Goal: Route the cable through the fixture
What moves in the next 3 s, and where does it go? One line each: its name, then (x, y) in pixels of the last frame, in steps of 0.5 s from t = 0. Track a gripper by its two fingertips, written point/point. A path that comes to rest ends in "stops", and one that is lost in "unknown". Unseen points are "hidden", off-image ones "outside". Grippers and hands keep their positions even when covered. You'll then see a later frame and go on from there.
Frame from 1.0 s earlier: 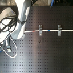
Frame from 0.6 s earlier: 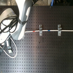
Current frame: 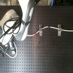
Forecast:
white cable with red and blue marks: (27, 35) (29, 39) (29, 40) (29, 39) (29, 36) (28, 37) (28, 37)
robot's right gripper: (17, 37)/(17, 36) (21, 39)/(21, 38) (23, 40)/(23, 40) (23, 39)/(23, 39) (25, 35)/(25, 34) (24, 35)/(24, 34) (23, 35)/(23, 35)

